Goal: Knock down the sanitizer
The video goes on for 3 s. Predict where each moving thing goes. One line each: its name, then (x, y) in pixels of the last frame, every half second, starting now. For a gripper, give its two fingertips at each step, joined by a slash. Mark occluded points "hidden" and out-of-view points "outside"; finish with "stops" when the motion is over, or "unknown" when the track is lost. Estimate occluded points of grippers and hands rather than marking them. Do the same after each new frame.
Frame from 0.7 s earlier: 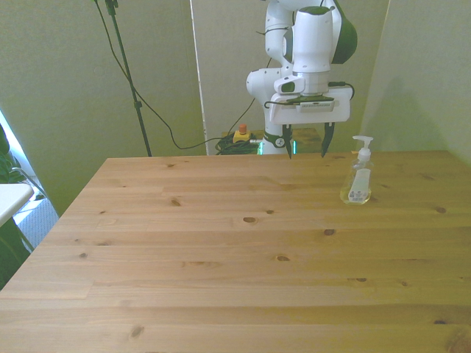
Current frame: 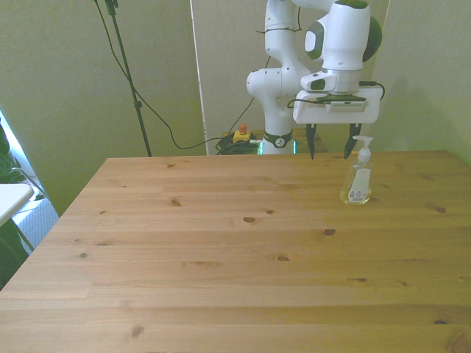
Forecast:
clear sanitizer pump bottle: (358, 177) (358, 177) (358, 178) (365, 203) (373, 227) stops
gripper: (313, 155)/(344, 155) (331, 161)/(356, 162) (348, 167)/(362, 168) (351, 174)/(352, 174) (342, 193)/(342, 193) (350, 202)/(350, 202) (353, 185)/(359, 186)

